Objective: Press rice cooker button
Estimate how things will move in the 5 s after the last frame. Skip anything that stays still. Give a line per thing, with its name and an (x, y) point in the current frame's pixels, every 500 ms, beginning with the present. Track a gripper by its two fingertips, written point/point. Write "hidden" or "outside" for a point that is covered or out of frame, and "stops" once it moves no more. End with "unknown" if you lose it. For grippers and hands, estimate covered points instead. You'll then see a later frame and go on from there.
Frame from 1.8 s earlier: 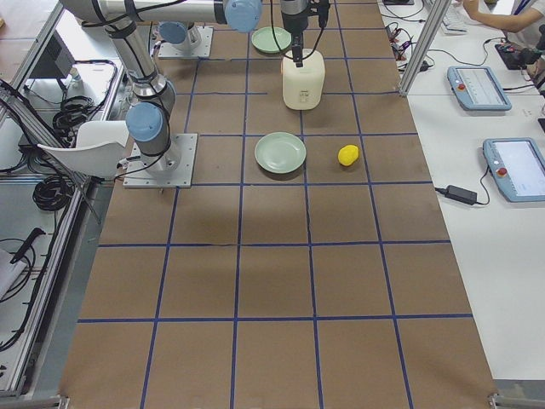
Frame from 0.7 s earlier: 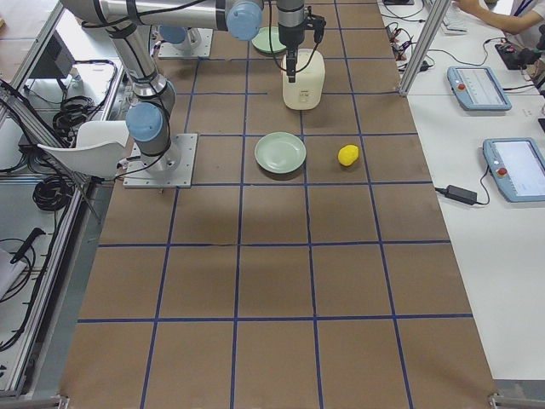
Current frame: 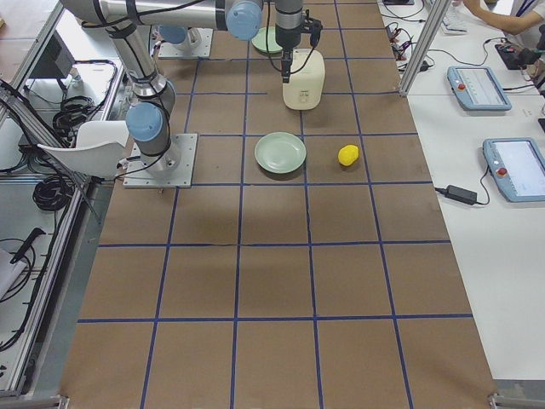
robot's right gripper: (288, 65)/(286, 83) (288, 63)/(286, 81) (287, 63)/(284, 82) (286, 61)/(284, 76) (289, 66)/(289, 67) (297, 62)/(297, 62) (304, 62)/(304, 62) (306, 66)/(306, 66) stops

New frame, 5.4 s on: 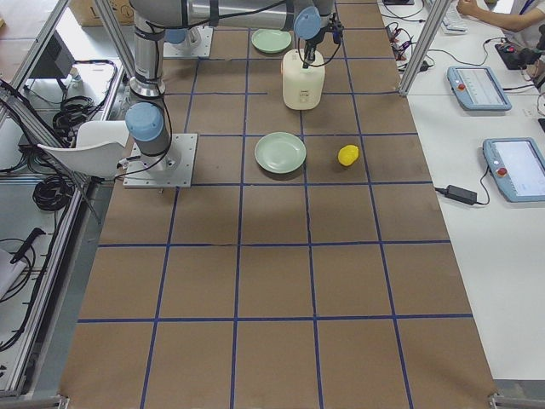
cream rice cooker: (303, 79) (303, 79) (303, 79) (303, 79) (303, 79) (303, 78) (303, 70) (303, 63) stops
robot's right gripper: (305, 68)/(305, 69) (305, 69)/(305, 69) (305, 69)/(305, 70) (306, 72)/(306, 72) (307, 70)/(307, 70) (308, 63)/(308, 63) (305, 47)/(306, 53) (314, 34)/(314, 51) (331, 51)/(331, 69) (312, 69)/(311, 87) (309, 69)/(308, 87)

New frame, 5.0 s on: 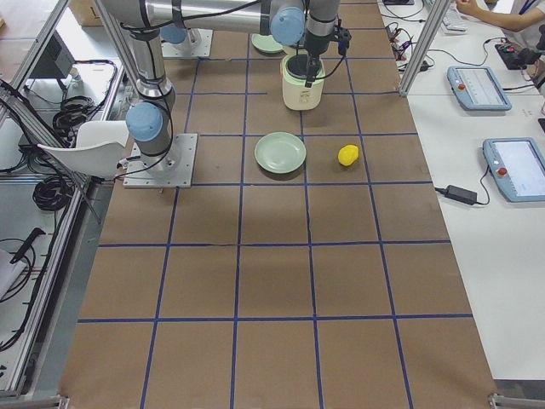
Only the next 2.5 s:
robot's right gripper: (309, 69)/(308, 87) (304, 62)/(303, 80) (294, 59)/(292, 77) (297, 58)/(295, 76) stops

